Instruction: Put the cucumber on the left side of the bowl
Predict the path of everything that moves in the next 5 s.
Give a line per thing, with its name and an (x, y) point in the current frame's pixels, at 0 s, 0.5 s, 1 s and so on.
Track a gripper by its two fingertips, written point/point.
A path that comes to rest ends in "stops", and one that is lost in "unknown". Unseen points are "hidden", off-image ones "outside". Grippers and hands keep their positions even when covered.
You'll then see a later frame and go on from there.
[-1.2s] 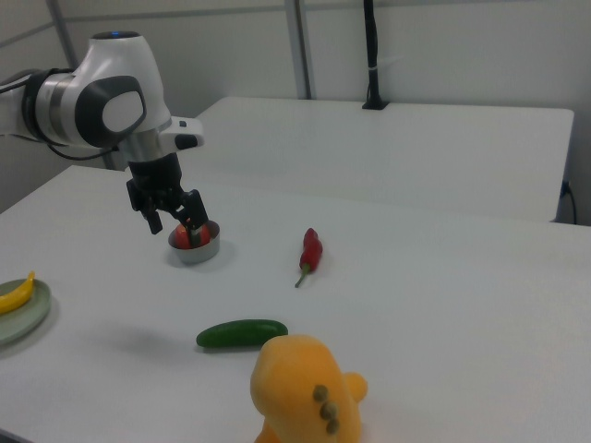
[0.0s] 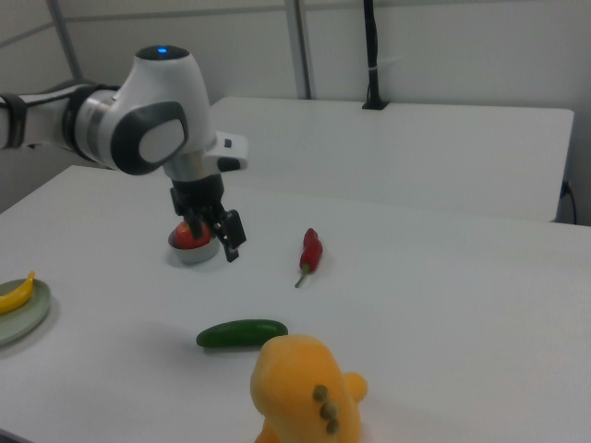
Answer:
green cucumber: (242, 333) (242, 333) (242, 333) (242, 333) (236, 302) (228, 267) (213, 238) (182, 218) (159, 208) (157, 219) (155, 229)
gripper: (232, 258)/(200, 238) (251, 294)/(240, 261) (246, 325)/(242, 290) (259, 342)/(254, 308) (260, 337)/(255, 321) (262, 307)/(256, 293) (223, 226)/(213, 214) (186, 197)/(173, 188) (173, 205)/(158, 198) (170, 222)/(155, 218) (169, 222)/(154, 218)

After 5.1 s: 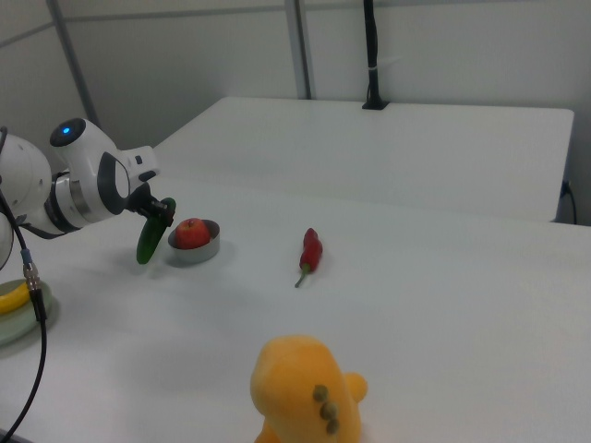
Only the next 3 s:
green cucumber: (155, 231) (155, 236) (155, 242) (155, 245) stops
gripper: (169, 223)/(154, 219) (170, 228)/(154, 225) (175, 227)/(144, 221) (174, 209)/(143, 202) (152, 185)/(119, 178) (160, 200)/(127, 193) (191, 235)/(160, 223)

